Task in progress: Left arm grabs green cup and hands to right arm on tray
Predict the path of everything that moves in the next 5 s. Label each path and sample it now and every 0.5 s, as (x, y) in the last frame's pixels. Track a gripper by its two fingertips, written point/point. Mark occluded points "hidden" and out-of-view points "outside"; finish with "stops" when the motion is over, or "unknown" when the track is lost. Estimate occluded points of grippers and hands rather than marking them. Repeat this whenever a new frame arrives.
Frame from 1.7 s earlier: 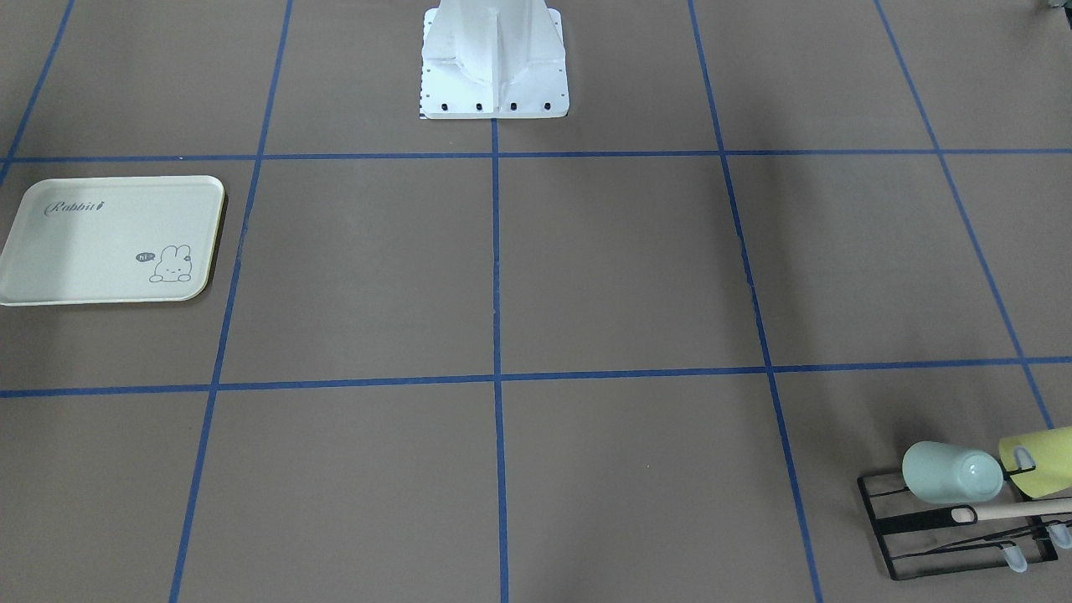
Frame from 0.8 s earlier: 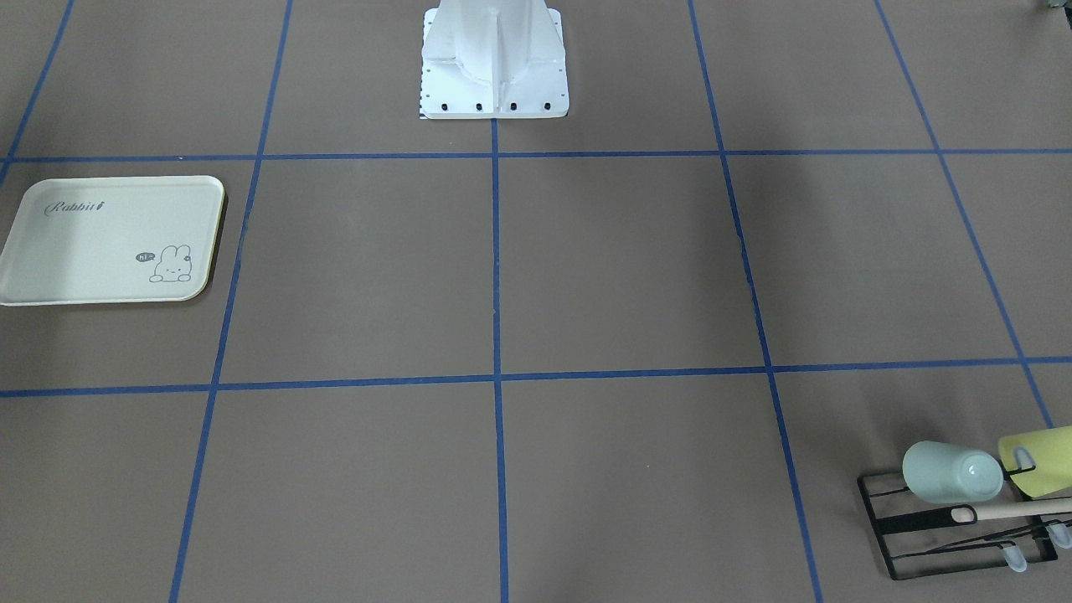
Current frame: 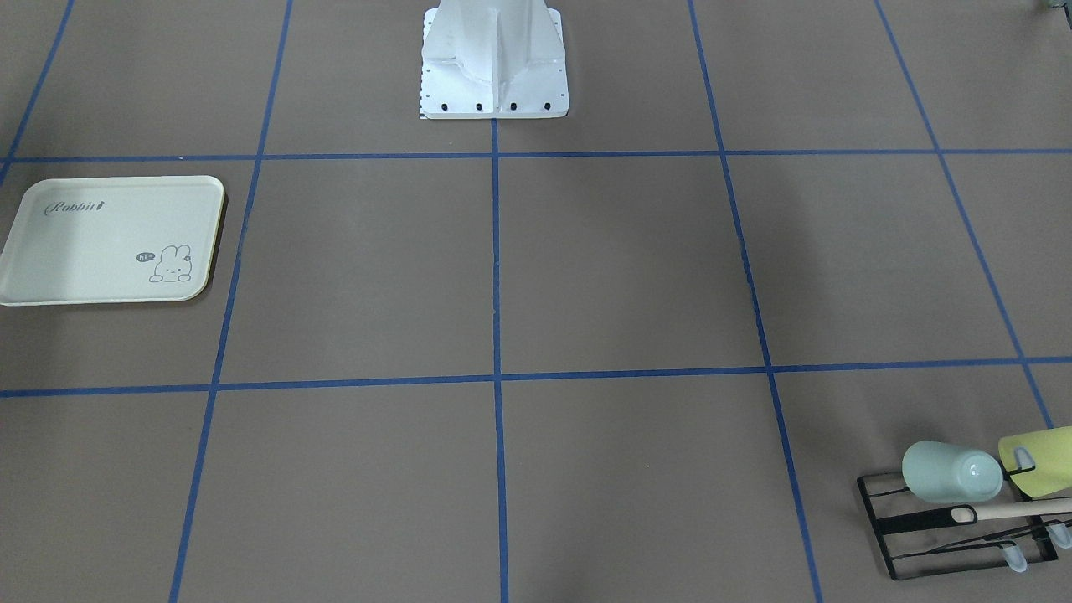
robot's left gripper: outside/(1055, 239) (1060, 309)/(980, 305) (1054, 381)/(980, 390) (1027, 410)/(957, 423) (998, 429)/(929, 444) (987, 441)/(920, 456) (985, 449)/(919, 464) (982, 459)/(916, 474) (988, 462)/(924, 477) (1003, 467)/(938, 481) (1000, 471)/(943, 484)

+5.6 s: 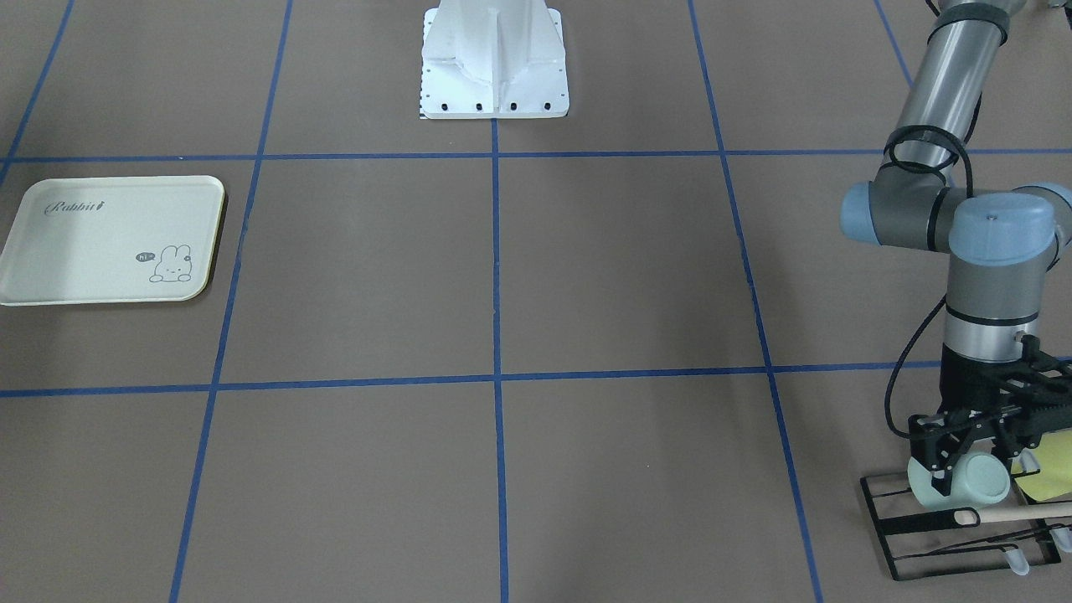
pale green cup: (958, 477) (990, 470) (1022, 462) (1040, 454) (1008, 448) (975, 441) (862, 410) (713, 369) (582, 324) (540, 260) (522, 230)
robot's left gripper: (994, 477)/(943, 488) (1006, 476)/(954, 486) (1051, 465)/(997, 475) outside/(1060, 452) outside/(1038, 445) (1007, 426)/(967, 445) (860, 414)/(826, 431) (694, 373)/(671, 388) (609, 320)/(603, 334) (561, 255)/(556, 275) (535, 211)/(535, 236)
robot's right gripper: outside outside outside outside outside outside (95, 383)/(19, 396) (230, 350)/(178, 362) (315, 281)/(283, 303) (362, 207)/(335, 246) (389, 164)/(366, 213)

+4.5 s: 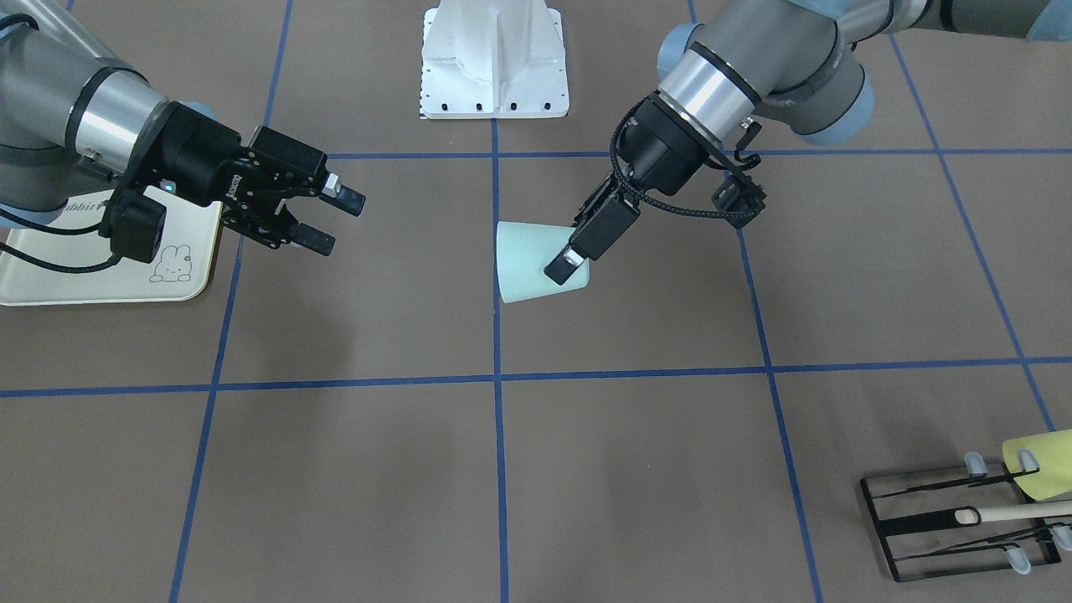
pale green cup: (541, 261) (523, 231) (505, 201) (489, 180) (475, 168) (466, 156) (461, 150) (455, 145) (451, 141) stops
robot's left gripper: (563, 258)/(558, 278) (536, 213)/(536, 238) (520, 189)/(525, 219) (505, 175)/(510, 206) (490, 163)/(492, 194) (480, 151)/(480, 181) (474, 145)/(475, 175) (471, 141)/(471, 172) (463, 135)/(463, 166) stops
robot's right gripper: (360, 210)/(333, 248) (388, 166)/(365, 214) (401, 153)/(377, 208) (416, 148)/(393, 201) (418, 149)/(395, 203) (418, 153)/(396, 205) (421, 152)/(399, 204) (424, 153)/(404, 201) (426, 156)/(409, 197) stops

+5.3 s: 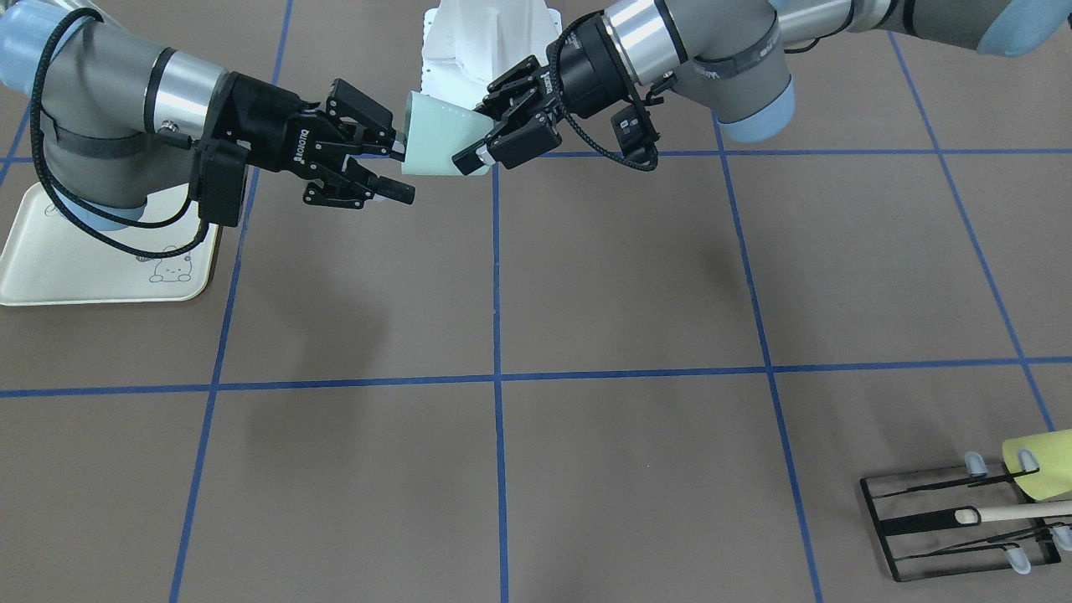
pale green cup: (447, 137) (447, 140) (447, 142) (442, 156) (436, 173) (429, 191) (368, 238) (282, 298) (203, 342) (160, 304) (116, 265)
robot's left gripper: (460, 132)/(460, 164) (459, 135)/(459, 166) (459, 137)/(460, 169) (460, 138)/(460, 170) (465, 128)/(465, 171) (467, 132)/(468, 176) (471, 137)/(471, 179) (491, 162)/(474, 182) (545, 220)/(509, 216) (614, 275)/(564, 274) (650, 289)/(600, 293)
robot's right gripper: (428, 164)/(416, 192) (429, 167)/(419, 188) (429, 170)/(423, 185) (428, 174)/(425, 181) (426, 178)/(424, 180) (412, 200)/(411, 203) (374, 258)/(372, 260) (273, 333)/(271, 335) (166, 367)/(163, 369) (89, 360)/(86, 361) (54, 300)/(51, 301)

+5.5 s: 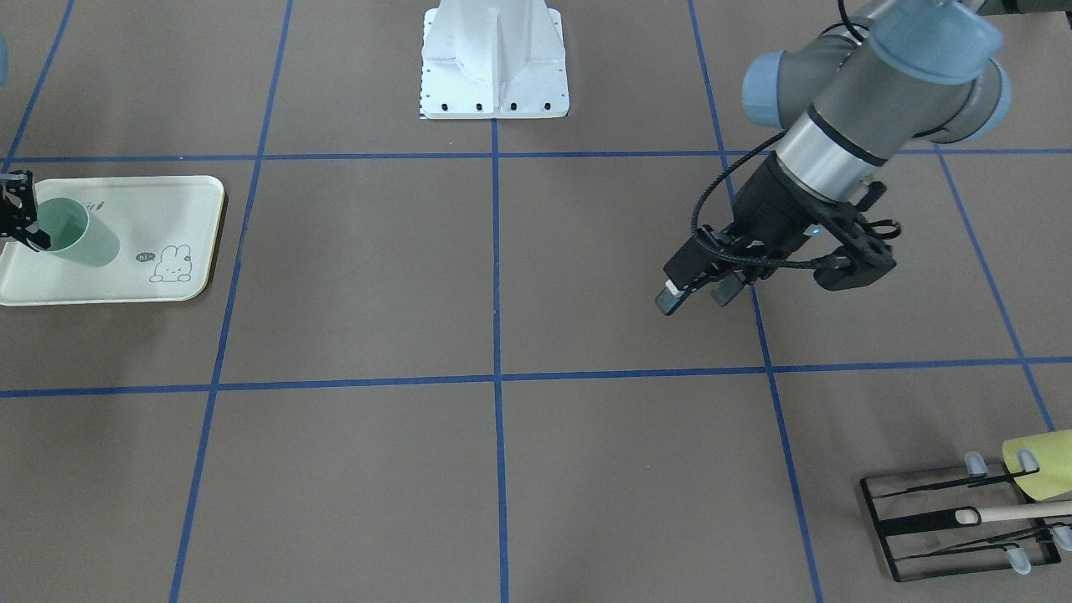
robot's left gripper: (712, 300)/(662, 306) (817, 297)/(769, 302) (859, 294)/(811, 298) (862, 293)/(814, 298) (867, 294)/(819, 299) (940, 290)/(882, 292) (1054, 269)/(984, 265) outside/(1069, 204) outside/(1070, 180) outside outside
robot's right gripper: (48, 248)/(45, 249) (68, 237)/(66, 239) (67, 236)/(64, 237) (76, 227)/(46, 239) (71, 211)/(8, 235) outside outside outside outside outside outside

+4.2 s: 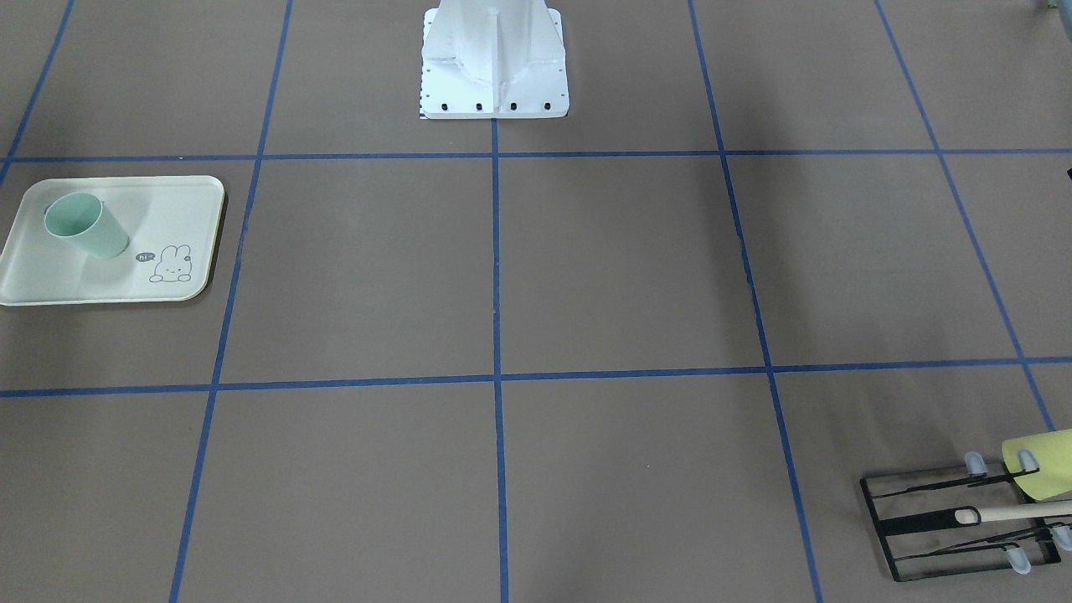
robot's left gripper: outside/(1070, 178) outside outside outside outside outside outside outside outside outside outside

